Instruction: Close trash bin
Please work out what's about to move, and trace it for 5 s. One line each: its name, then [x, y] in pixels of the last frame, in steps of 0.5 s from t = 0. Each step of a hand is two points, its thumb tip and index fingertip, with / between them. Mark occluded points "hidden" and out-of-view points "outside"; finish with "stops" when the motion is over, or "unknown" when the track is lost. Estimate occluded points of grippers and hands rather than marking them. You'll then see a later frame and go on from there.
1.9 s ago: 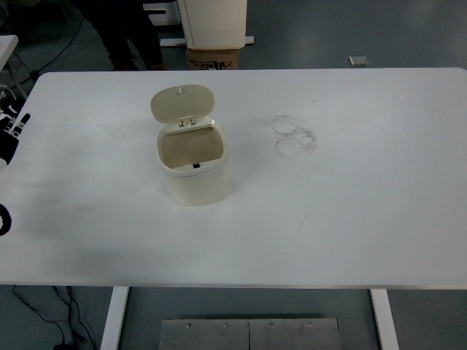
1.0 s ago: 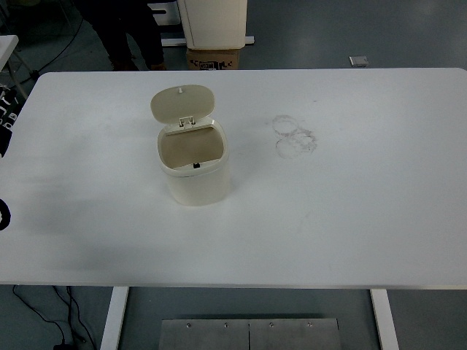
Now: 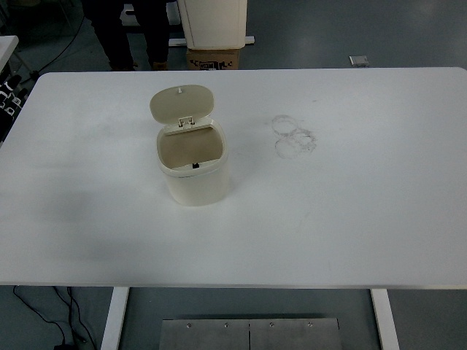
black and white robot hand: [26, 90]/[19, 77] [38, 74]/[33, 59] [36, 49]/[30, 39] [55, 42]/[51, 31] [83, 63]/[78, 46] [108, 75]/[112, 56] [131, 92]/[133, 71] [139, 115]/[143, 82] [147, 121]/[152, 86] [161, 130]/[171, 90] [171, 143]/[181, 103]

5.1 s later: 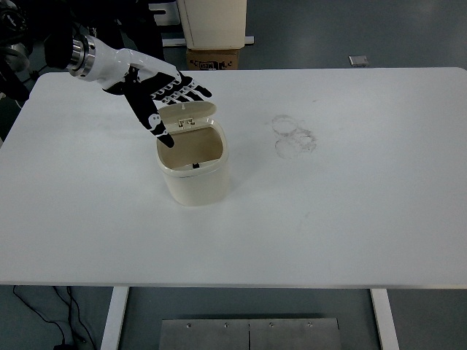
cream trash bin lid: [185, 112] [188, 131] [190, 140] [191, 144] stops
black and white robot hand: [172, 146]/[182, 106] [165, 169]/[176, 129] [170, 183]/[183, 143] [172, 195]/[187, 155] [169, 198]/[184, 157] [167, 179]/[180, 139] [142, 126]/[146, 98] [107, 75]/[112, 60] [53, 41]/[49, 26] [13, 39]/[4, 26] outside

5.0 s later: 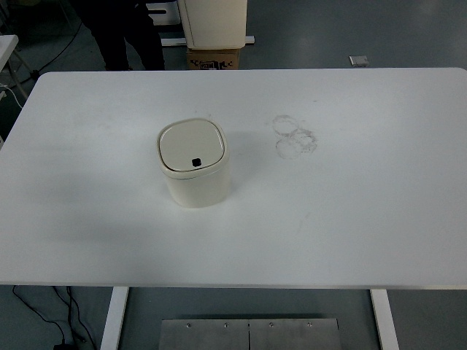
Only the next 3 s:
black and white robot hand: outside outside outside outside [27, 98]/[17, 85] [31, 103]/[21, 90] [31, 107]/[21, 93]

